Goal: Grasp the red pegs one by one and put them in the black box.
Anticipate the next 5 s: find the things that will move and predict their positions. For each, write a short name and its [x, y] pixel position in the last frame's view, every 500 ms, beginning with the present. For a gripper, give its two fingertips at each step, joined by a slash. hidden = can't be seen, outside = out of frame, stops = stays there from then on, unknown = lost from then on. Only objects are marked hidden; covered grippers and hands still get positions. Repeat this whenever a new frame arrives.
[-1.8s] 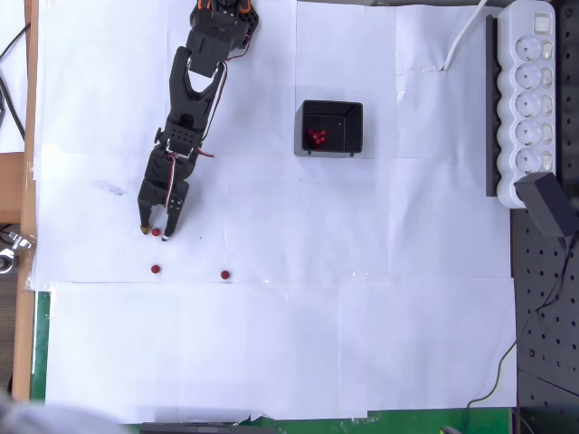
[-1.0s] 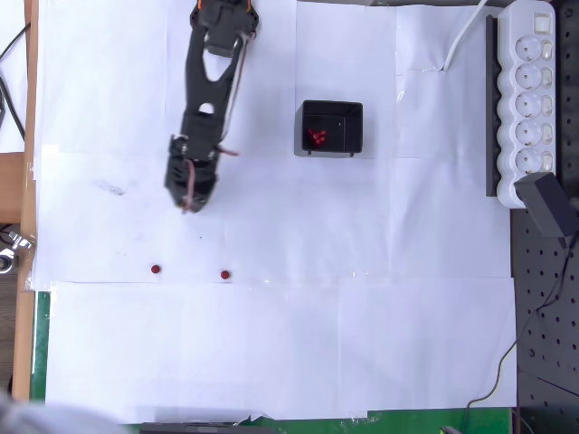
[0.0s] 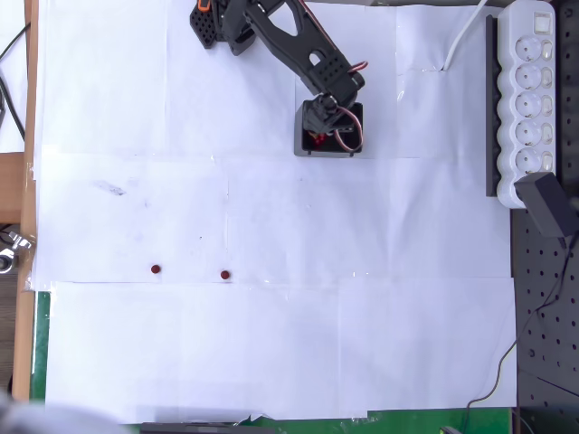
red peg: [224, 275] [224, 275] [224, 275] [224, 275] [224, 275] [224, 275] [224, 275] [224, 273] [233, 250] [285, 174] [325, 133]
black gripper: [316, 135]/[327, 135] [305, 150]/[339, 152] [254, 203]/[292, 206] [216, 241]/[250, 243] [216, 256]/[249, 257] [216, 268]/[247, 269] [217, 272]/[242, 273] [218, 273]/[236, 275] [227, 249]/[239, 249] [280, 173]/[292, 172] [309, 136]/[325, 138]

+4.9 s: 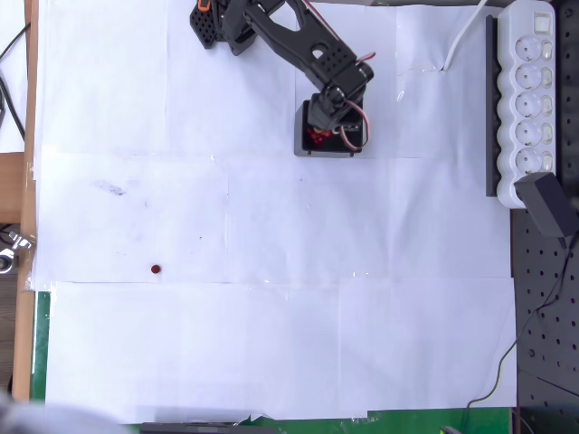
red peg: [326, 133] [320, 133] [314, 133] [314, 133] [314, 133] [314, 133] [314, 133] [314, 133] [314, 133] [314, 133] hidden
red peg: [156, 269] [156, 269] [156, 269] [156, 269] [156, 269] [156, 269] [156, 269] [156, 269] [171, 245] [212, 207] [298, 156]
black gripper: [319, 131]/[333, 131] [267, 158]/[294, 164] [214, 184]/[256, 197] [159, 215]/[196, 225] [151, 249]/[185, 258] [149, 260]/[182, 268] [148, 269]/[177, 277] [149, 271]/[169, 276] [165, 245]/[180, 249] [206, 205]/[218, 207] [291, 154]/[305, 154]

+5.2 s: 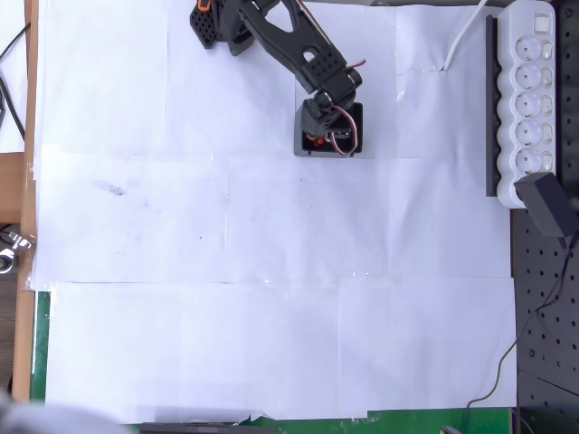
red peg: [320, 140] hidden [317, 125] stops
black gripper: [313, 137]/[327, 138] [314, 127]/[346, 128] [242, 139]/[274, 145] [221, 125]/[234, 127] [221, 108]/[229, 109] [221, 104]/[229, 105] stops

